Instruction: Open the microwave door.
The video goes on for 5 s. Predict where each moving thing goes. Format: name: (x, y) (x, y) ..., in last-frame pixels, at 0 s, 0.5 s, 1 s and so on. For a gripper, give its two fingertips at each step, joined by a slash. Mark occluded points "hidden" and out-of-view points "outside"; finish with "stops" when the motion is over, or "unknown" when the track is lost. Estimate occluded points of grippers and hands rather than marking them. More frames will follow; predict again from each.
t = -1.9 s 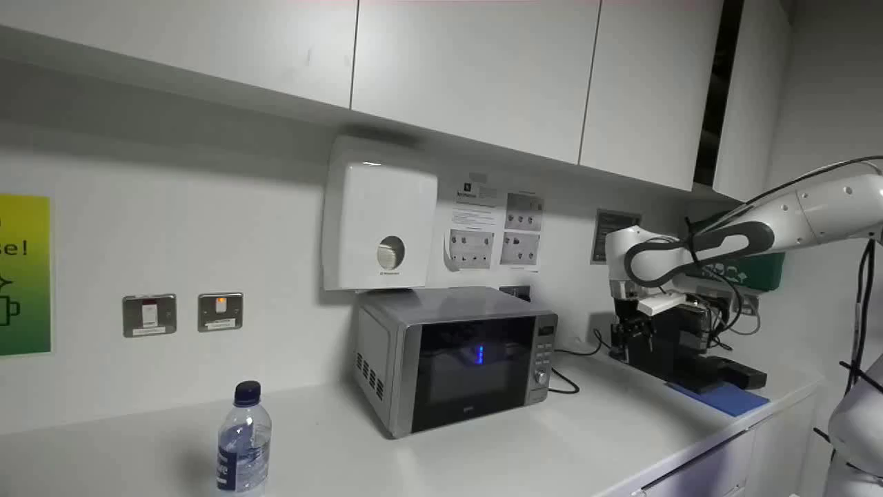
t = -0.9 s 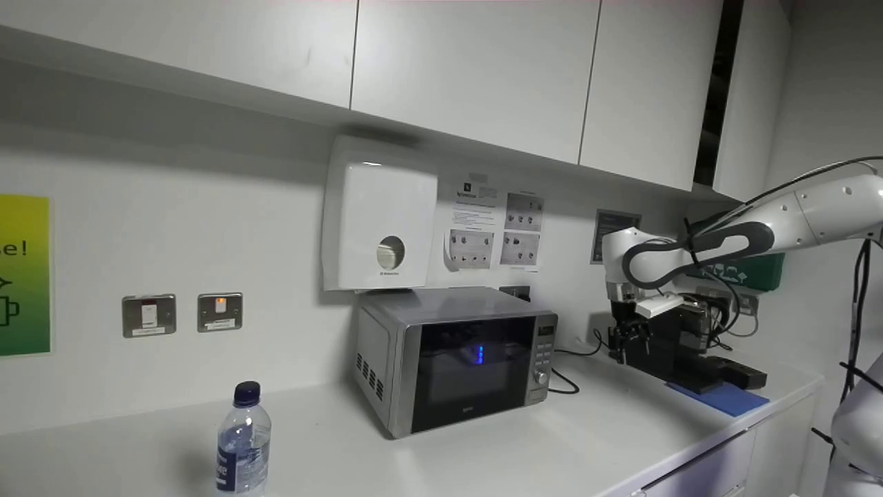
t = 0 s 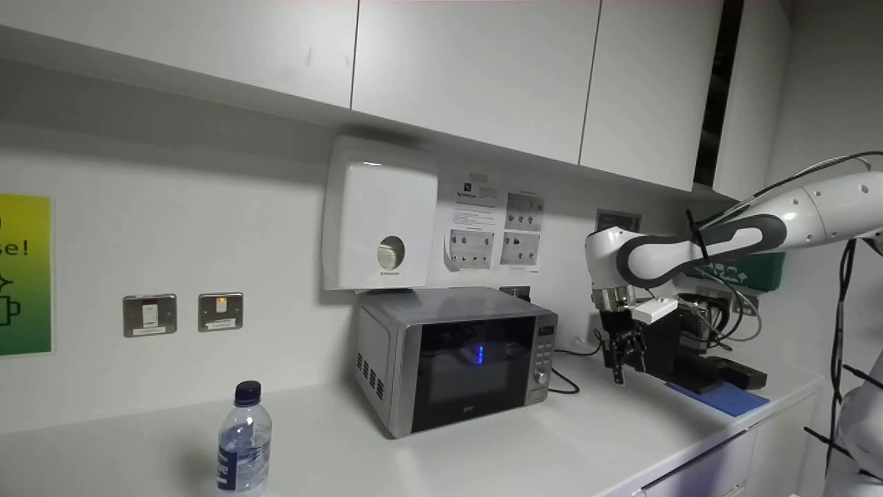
gripper: (638, 371)/(621, 385) (637, 377)/(618, 388) (637, 377)/(618, 388) (637, 377)/(618, 388) (637, 377)/(618, 388) (638, 375)/(619, 388) (639, 381)/(618, 397) (640, 391)/(613, 408) (620, 391)/(593, 408) (600, 391)/(574, 405) (593, 397)/(576, 407)

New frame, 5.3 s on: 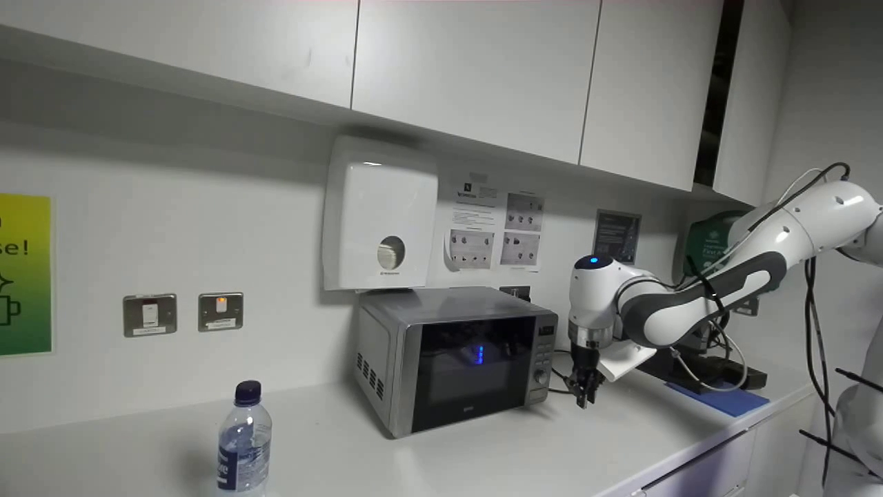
gripper: (589, 400)/(580, 406) (585, 405)/(585, 405) (585, 405)/(585, 405) (583, 400)/(583, 400) (576, 404)/(576, 404) (569, 402)/(569, 402) (564, 400)/(564, 400) (561, 398)/(561, 398) (558, 394)/(558, 394) (550, 395)/(550, 395) (548, 397)/(548, 397)

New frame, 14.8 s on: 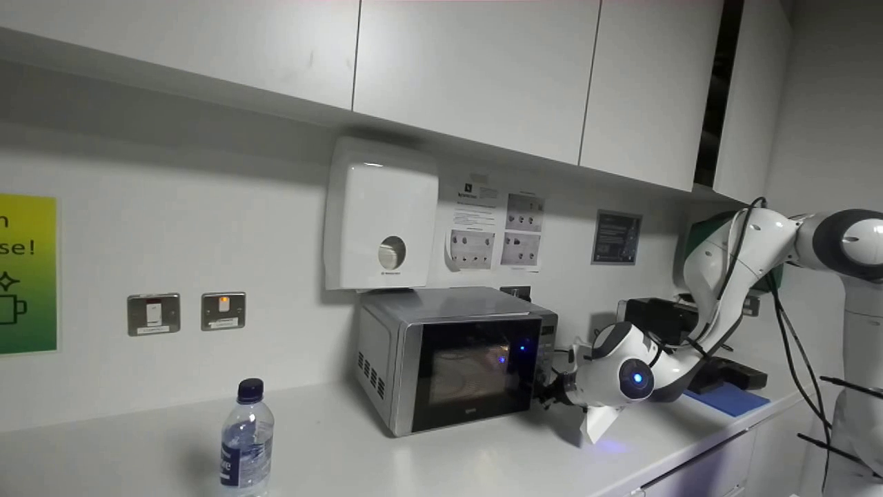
gripper: (540, 393)/(540, 393) (540, 393)/(540, 393) (540, 393)/(540, 393) (540, 394)/(540, 394) (541, 393)/(541, 393) (538, 386)/(538, 386) (538, 385)/(538, 385) (544, 389)/(544, 389) (569, 377)/(569, 378) (587, 362)/(587, 362) (587, 353)/(587, 353)

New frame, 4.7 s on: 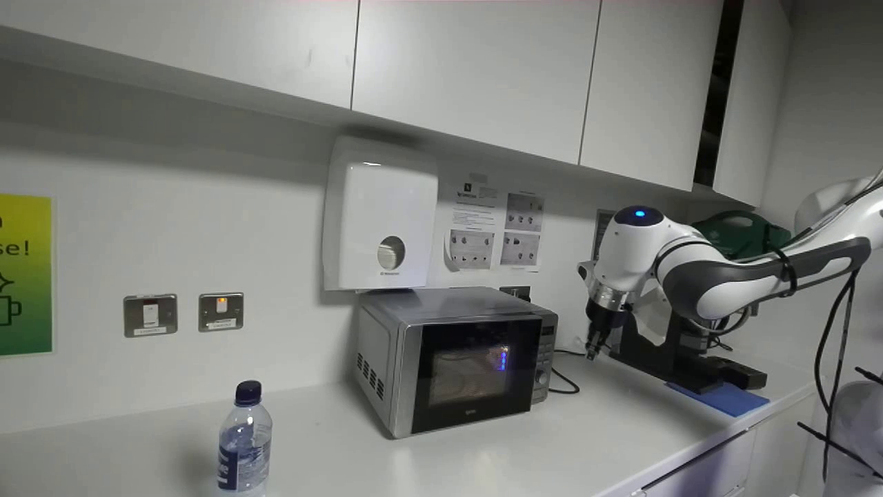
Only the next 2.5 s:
gripper: (589, 357)/(588, 357) (587, 349)/(587, 350) (588, 347)/(587, 347) (588, 333)/(581, 348) (589, 318)/(578, 344) (588, 318)/(577, 344)

